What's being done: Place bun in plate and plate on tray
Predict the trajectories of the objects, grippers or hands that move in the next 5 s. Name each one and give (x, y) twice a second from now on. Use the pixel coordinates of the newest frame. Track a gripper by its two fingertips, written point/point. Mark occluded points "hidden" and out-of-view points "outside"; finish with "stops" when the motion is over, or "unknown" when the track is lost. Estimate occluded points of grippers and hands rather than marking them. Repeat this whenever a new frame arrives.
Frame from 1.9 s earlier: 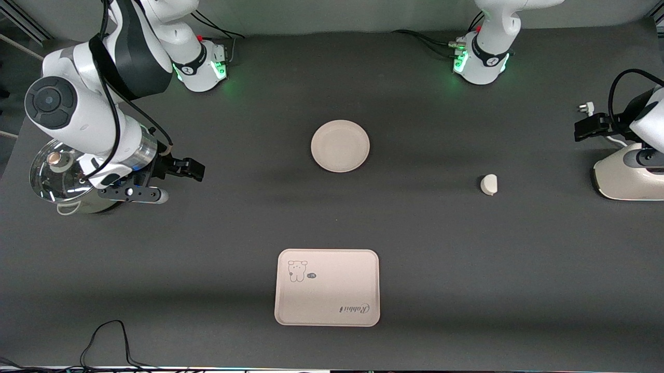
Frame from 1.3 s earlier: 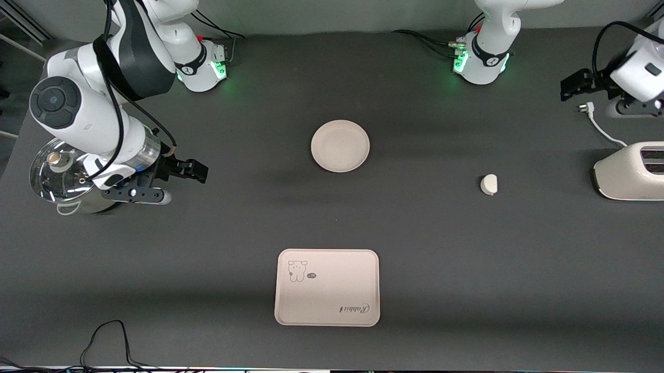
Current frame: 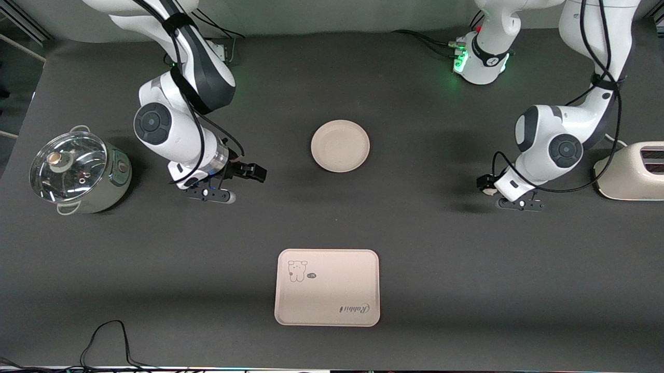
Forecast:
robot's left gripper: (482, 188)/(510, 190) (474, 185)/(500, 188) (479, 187)/(494, 188) (484, 188)/(492, 189) (475, 171)/(484, 171) (409, 145)/(419, 143) (351, 137)/(361, 135) (337, 140)/(347, 138) (336, 144)/(349, 142) (341, 152)/(367, 145) (382, 155)/(411, 149)
robot's right gripper: (234, 176)/(262, 180) (243, 184)/(267, 188) (254, 186)/(272, 186) (265, 178)/(280, 174) (270, 171)/(285, 166) (271, 172)/(285, 166) (271, 172)/(285, 166) (274, 172)/(289, 166) (284, 171)/(298, 165) (297, 159)/(311, 152) (304, 146)/(320, 138)

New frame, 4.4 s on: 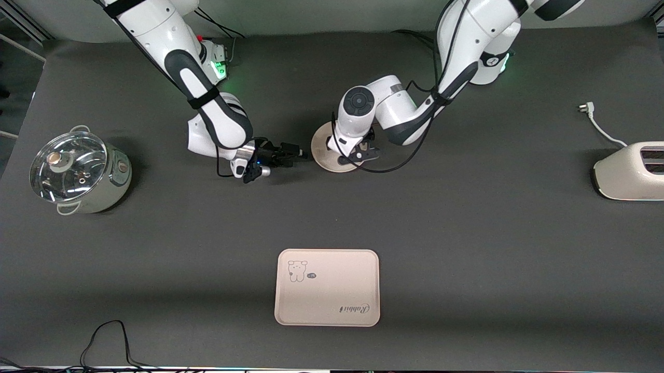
round beige plate: (340, 146) (341, 143) (342, 139) (343, 139) (345, 146) (347, 167) (338, 204) (328, 257) (315, 281) (319, 285) (322, 286)
robot's left gripper: (336, 148)/(362, 143) (369, 153)/(397, 146) (473, 163)/(508, 157) (539, 151)/(578, 147) (551, 149)/(591, 145) (554, 148)/(595, 144) (563, 142)/(605, 137) stops
robot's right gripper: (294, 163)/(308, 156) (302, 147)/(318, 140) (313, 140)/(322, 137) (316, 141)/(317, 141) (319, 145)/(320, 145) (323, 167)/(324, 166) (305, 202)/(306, 201) (297, 251)/(298, 251) (282, 276)/(283, 276) (291, 278)/(292, 278) (292, 279)/(293, 279)

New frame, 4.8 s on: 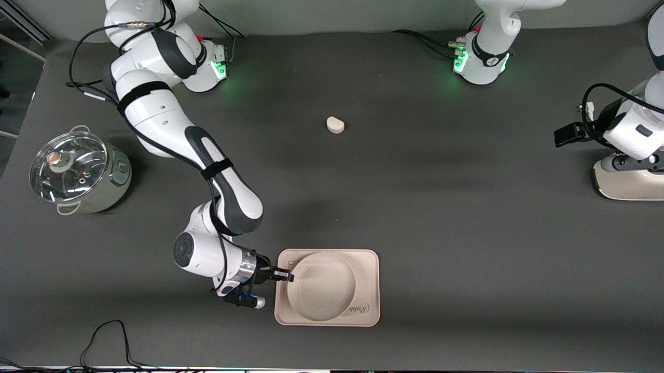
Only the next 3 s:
robot's left gripper: (559, 143)/(601, 139) (558, 142)/(600, 139) (558, 142)/(600, 138) (558, 142)/(600, 138) (560, 141)/(603, 139) (568, 139)/(612, 136) (573, 139)/(618, 136)
robot's right gripper: (291, 279)/(292, 279) (292, 279)/(293, 279) (293, 278)/(295, 278) (277, 273)/(298, 273) (212, 240)/(246, 238) (113, 177)/(149, 177) (110, 150)/(145, 149)

